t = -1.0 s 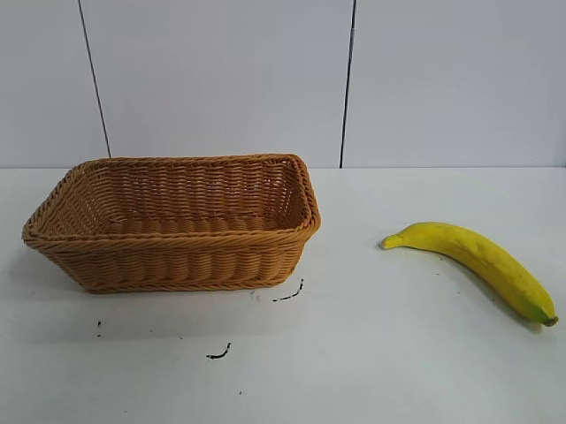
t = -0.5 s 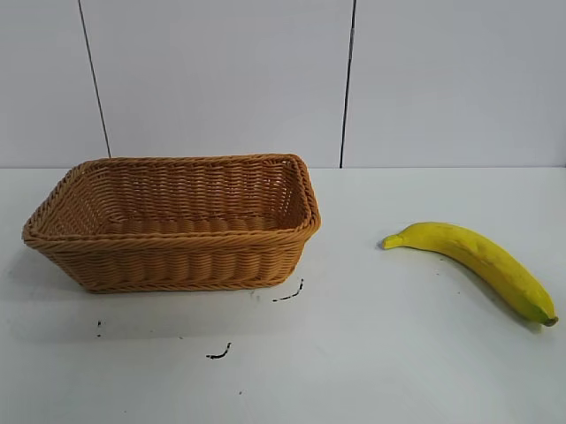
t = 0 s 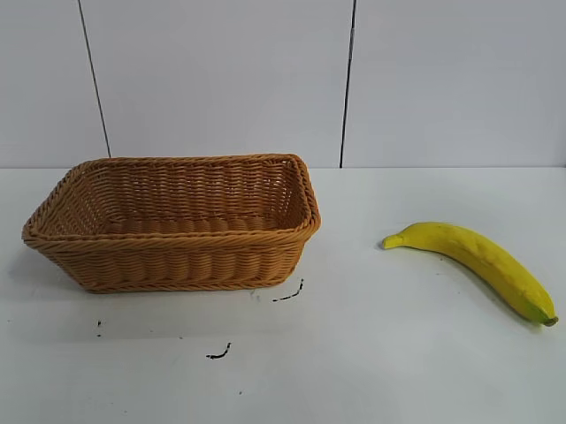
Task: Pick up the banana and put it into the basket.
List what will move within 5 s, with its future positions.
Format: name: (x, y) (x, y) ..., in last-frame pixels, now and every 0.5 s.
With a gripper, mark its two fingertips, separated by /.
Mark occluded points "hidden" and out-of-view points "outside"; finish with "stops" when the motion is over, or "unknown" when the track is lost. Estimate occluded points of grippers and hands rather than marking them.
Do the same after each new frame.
yellow banana: (479, 260) (479, 260) (479, 260) (479, 260) (480, 258) (489, 222) (474, 106) (302, 80) (155, 100) (170, 147) (189, 213)
robot's right gripper: outside outside (492, 181)/(536, 173) (471, 253)/(511, 245) (465, 271)/(504, 263) (486, 236)/(505, 232) (467, 112)/(487, 109) (299, 94)/(315, 88) (164, 125)/(175, 110) (186, 183)/(196, 168) (173, 190)/(197, 162)

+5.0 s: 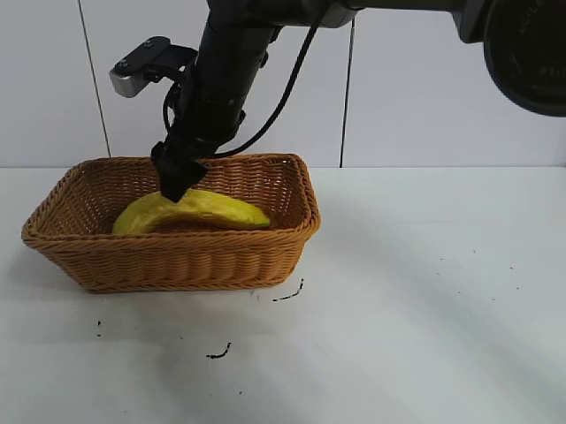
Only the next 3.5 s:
robot's right gripper: (173, 190)/(197, 162) (184, 128)/(227, 115) (372, 109)/(414, 106) (460, 110)/(506, 111) (530, 122)/outside outside outside outside

